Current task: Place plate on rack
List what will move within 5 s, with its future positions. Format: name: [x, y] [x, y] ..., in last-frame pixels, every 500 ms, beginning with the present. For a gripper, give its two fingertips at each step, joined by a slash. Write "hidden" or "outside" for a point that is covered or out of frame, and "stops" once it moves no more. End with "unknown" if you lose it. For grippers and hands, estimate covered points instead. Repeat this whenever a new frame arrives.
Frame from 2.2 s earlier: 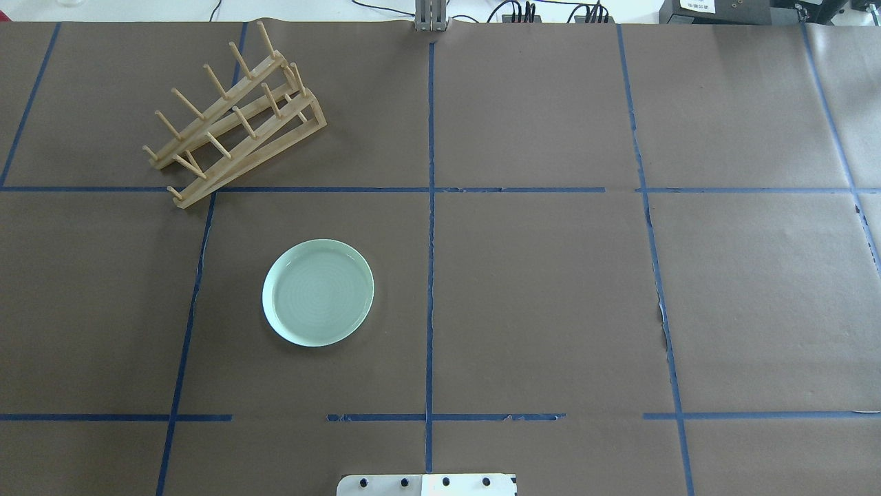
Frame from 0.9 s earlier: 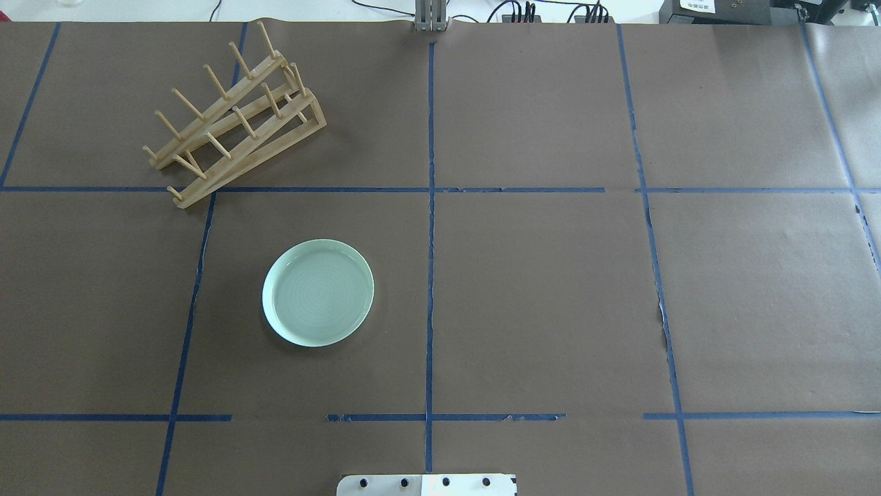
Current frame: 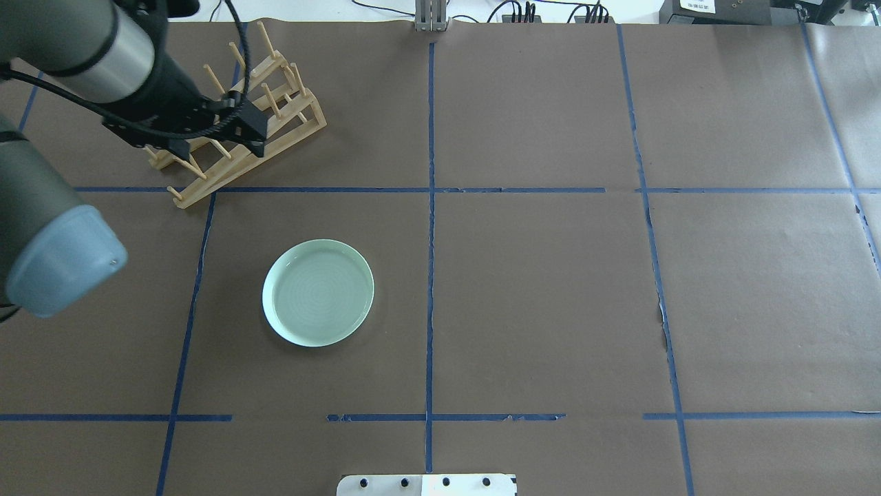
pale green plate: [318, 292] [318, 292] [318, 292] [318, 292] [318, 292] [318, 292] [318, 297] [318, 305] [282, 250] [215, 144] [190, 88]
robot's left gripper: [192, 154]/[260, 152] [304, 240]/[365, 236] [339, 288]/[392, 286] [339, 299]/[391, 297] [343, 301]/[389, 300] [352, 303]/[383, 302] [359, 305]/[379, 305] [369, 301]/[372, 301] [341, 244]/[343, 244] [271, 125]/[273, 124] [218, 8]/[220, 7]

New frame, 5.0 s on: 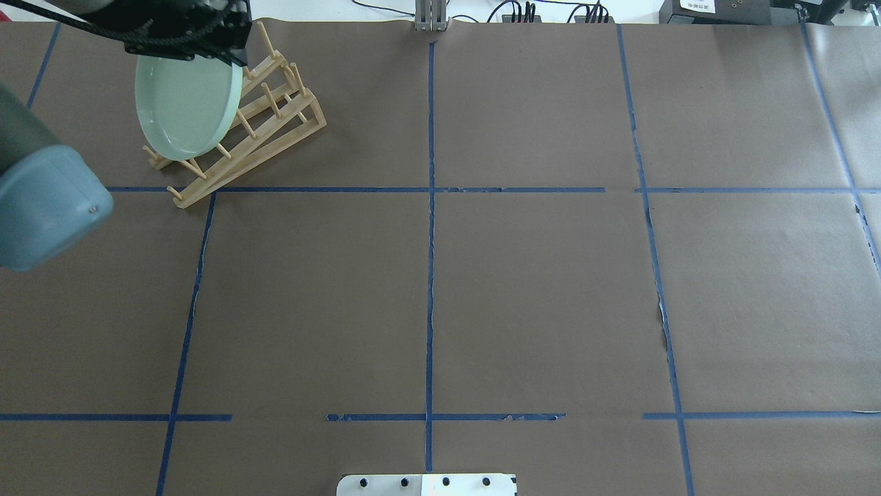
pale green plate: [189, 85] [203, 55] [217, 25] [232, 3] [249, 5] [251, 10] [254, 18] [256, 28] [260, 39] [265, 47] [268, 54]
robot's left gripper: [216, 3]/[217, 3] outside outside outside outside outside outside outside outside [251, 7]/[251, 5] [250, 29]/outside

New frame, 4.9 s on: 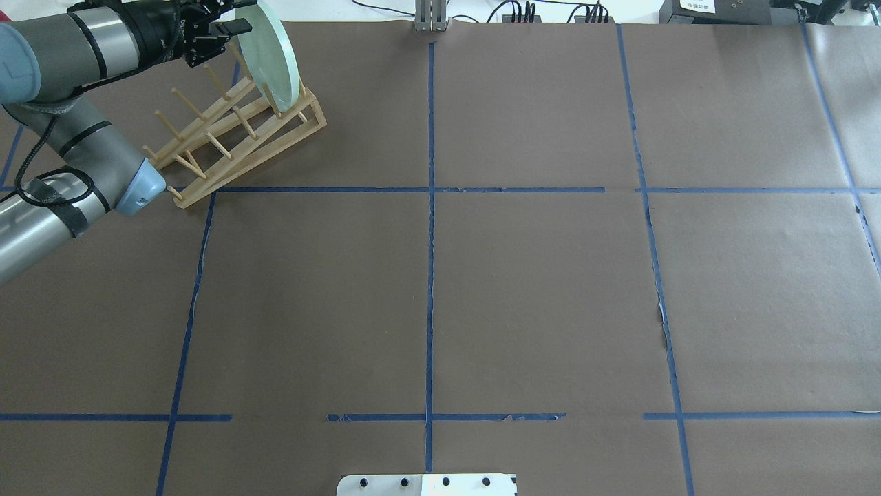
robot's left gripper: [251, 24]/[256, 1] [243, 37]/outside [200, 30]/outside [82, 27]/[113, 4] outside/[20, 59] outside outside outside outside outside outside

